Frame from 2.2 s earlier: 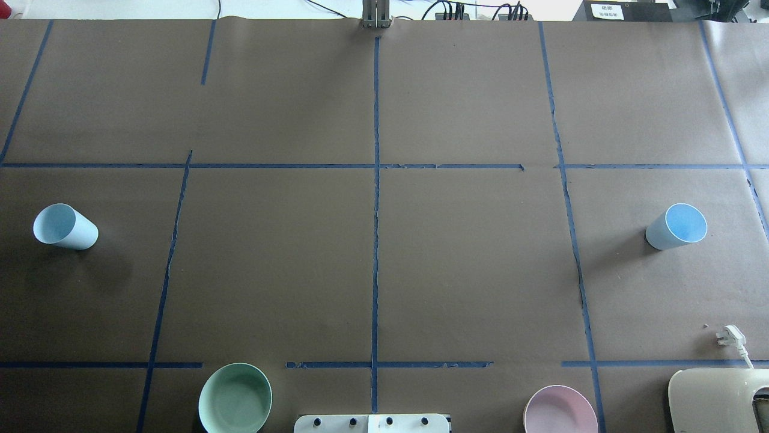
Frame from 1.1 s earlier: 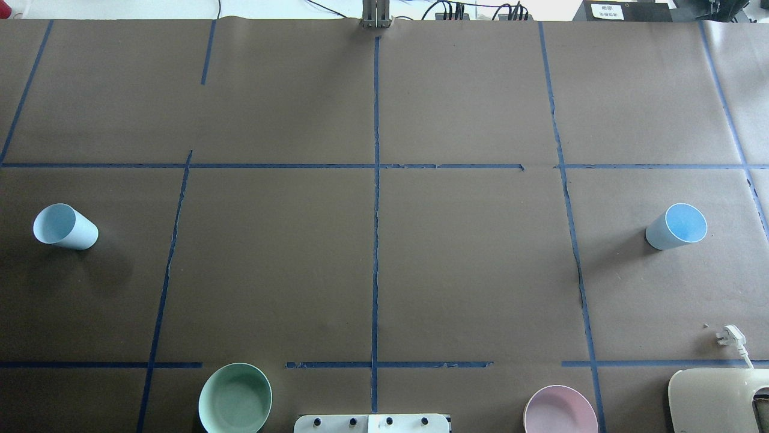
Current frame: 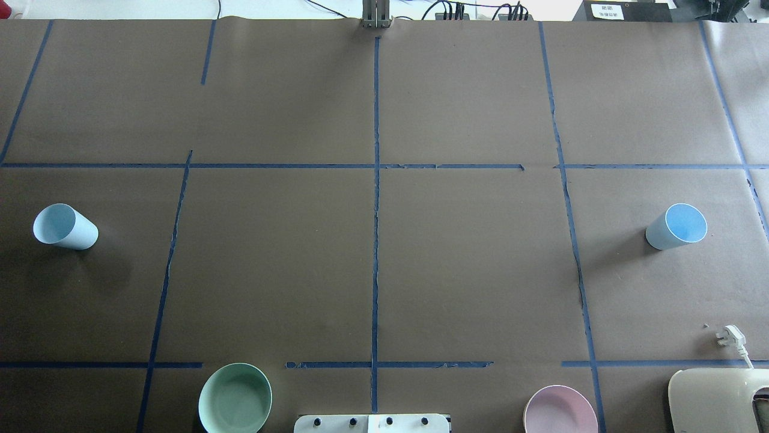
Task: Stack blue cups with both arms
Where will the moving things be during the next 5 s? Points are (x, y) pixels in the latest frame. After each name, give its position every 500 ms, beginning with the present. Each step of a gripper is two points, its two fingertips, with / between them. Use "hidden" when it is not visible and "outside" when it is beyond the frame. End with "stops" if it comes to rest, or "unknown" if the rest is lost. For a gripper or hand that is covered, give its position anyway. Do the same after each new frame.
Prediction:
pale blue cup: (65, 226) (65, 226) (65, 226) (65, 226) (66, 226) (69, 225) (161, 198) (292, 207) (360, 221) (375, 222) (381, 223)
robot's left gripper: outside outside/(8, 200) (2, 224)/(47, 220) (15, 231)/(59, 229) (35, 233)/(58, 231) (61, 231)/(63, 230) (132, 195)/(133, 194) (285, 218)/(287, 218) (358, 225)/(360, 225) (363, 228)/(365, 227) (356, 231)/(364, 228)

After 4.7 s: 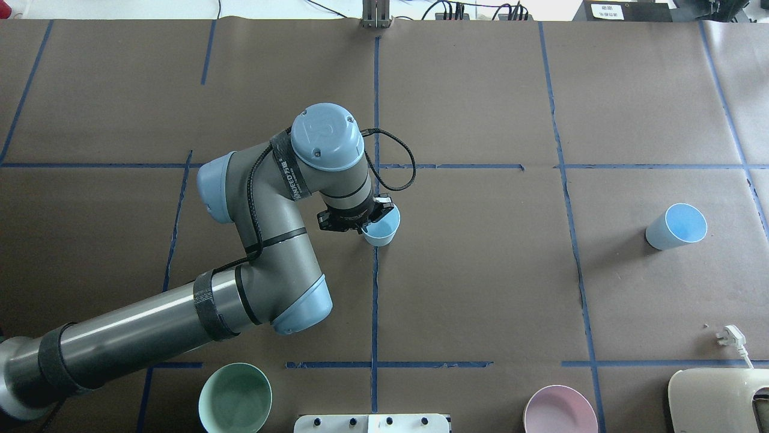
blue cup: (676, 226) (676, 226) (676, 226) (676, 226) (676, 226) (676, 226) (676, 226) (676, 226) (676, 226) (649, 206) (611, 177)
robot's left gripper: (361, 229)/(363, 228) (349, 233)/(367, 227) (335, 232)/(381, 219) (287, 216)/(339, 204) (160, 205)/(220, 202) (119, 208)/(182, 207) (109, 210)/(173, 208) (108, 210)/(171, 209) (107, 210)/(171, 209) (107, 210)/(171, 209) (95, 212)/(158, 212)
robot's right gripper: outside outside outside outside outside (721, 204)/(761, 208) (687, 217)/(728, 220) (678, 223)/(720, 227) (682, 227)/(717, 230) (693, 228)/(694, 228) (669, 199)/(670, 199)

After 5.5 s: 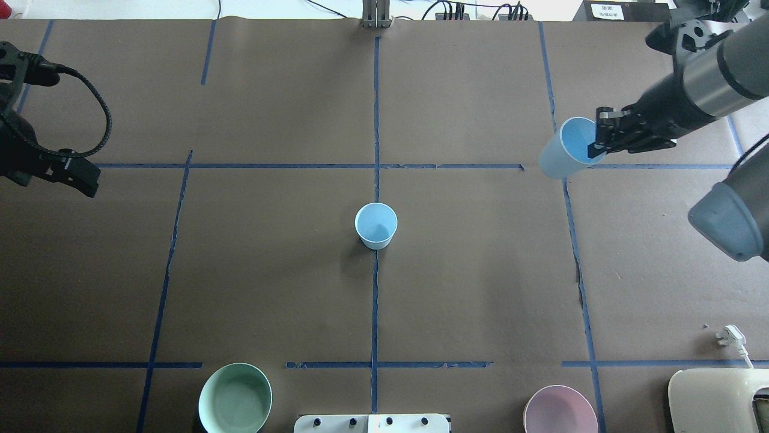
blue cup: (572, 148) (458, 164) (403, 197) (378, 206) (375, 217) stops
robot's left gripper: (29, 180)/(91, 190) outside/(20, 157) outside outside outside outside outside outside outside stops
robot's right gripper: (584, 152)/(585, 152) (462, 176)/(463, 176) (413, 207)/(415, 207) (394, 207)/(396, 208) (389, 206)/(401, 209) (376, 199)/(425, 208) (451, 168)/(502, 173) (589, 136)/(639, 134) (731, 145)/outside outside outside

